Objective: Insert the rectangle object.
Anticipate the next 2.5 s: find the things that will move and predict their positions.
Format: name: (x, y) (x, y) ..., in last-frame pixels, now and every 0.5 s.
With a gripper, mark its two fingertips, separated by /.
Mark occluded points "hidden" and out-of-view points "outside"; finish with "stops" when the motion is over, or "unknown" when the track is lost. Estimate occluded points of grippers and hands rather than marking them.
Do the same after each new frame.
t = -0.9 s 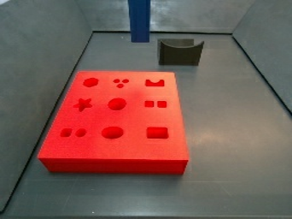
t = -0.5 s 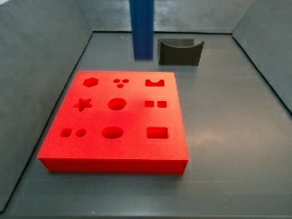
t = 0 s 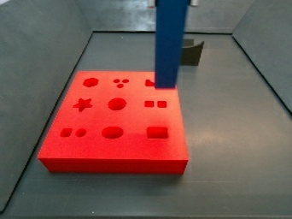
blue rectangular peg: (171, 31) (177, 57) (168, 76) (163, 88) (162, 92) (162, 92)
robot gripper: (154, 6)/(192, 5) (157, 37)/(202, 38) (152, 65)/(189, 66) (148, 80)/(181, 81) (147, 85)/(180, 86) (147, 85)/(180, 86)

